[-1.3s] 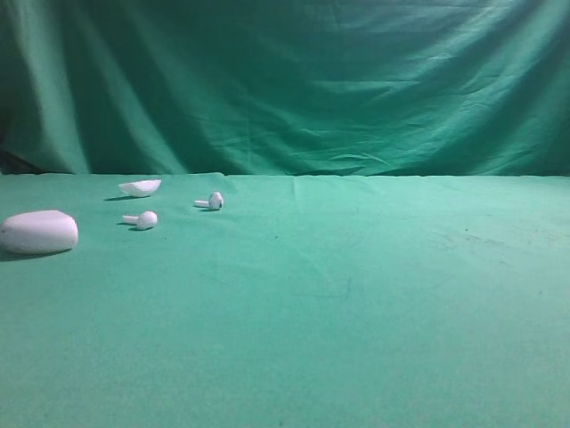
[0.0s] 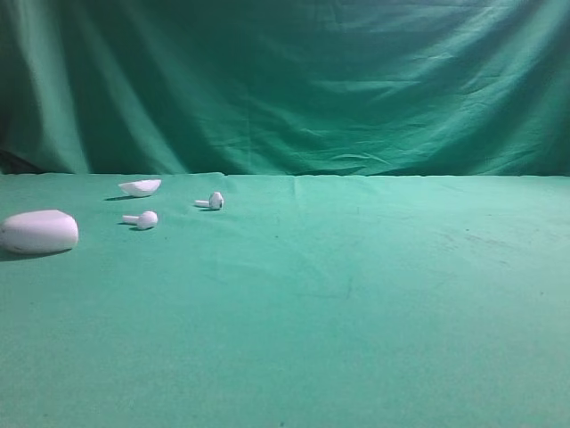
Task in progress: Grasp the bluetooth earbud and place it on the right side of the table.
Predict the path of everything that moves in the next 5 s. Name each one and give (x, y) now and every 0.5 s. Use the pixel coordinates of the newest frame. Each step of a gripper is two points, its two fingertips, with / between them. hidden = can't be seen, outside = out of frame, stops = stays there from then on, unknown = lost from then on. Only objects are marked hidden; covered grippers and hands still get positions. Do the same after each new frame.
white bluetooth earbud: (210, 202) (210, 202) (210, 202) (210, 202) (210, 202) (210, 202) (210, 202) (215, 160) hidden (558, 128) (558, 186)
black robot gripper: outside outside outside (289, 77)/(301, 79) (211, 145)/(251, 146) (180, 196)/(231, 193) (198, 208)/(223, 205) (208, 165)/(224, 163) outside (552, 127)/(568, 130) (548, 192)/(566, 190)

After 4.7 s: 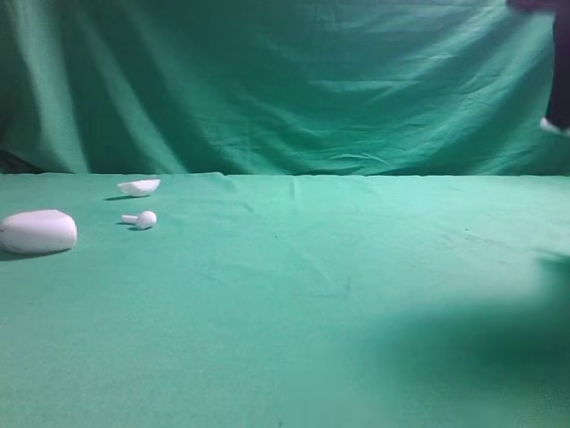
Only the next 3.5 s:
white bluetooth earbud: (558, 128) (554, 198) (545, 225) stops
black robot gripper: (552, 127)/(568, 130) (538, 198)/(567, 194) (515, 211)/(568, 202) outside outside outside outside outside

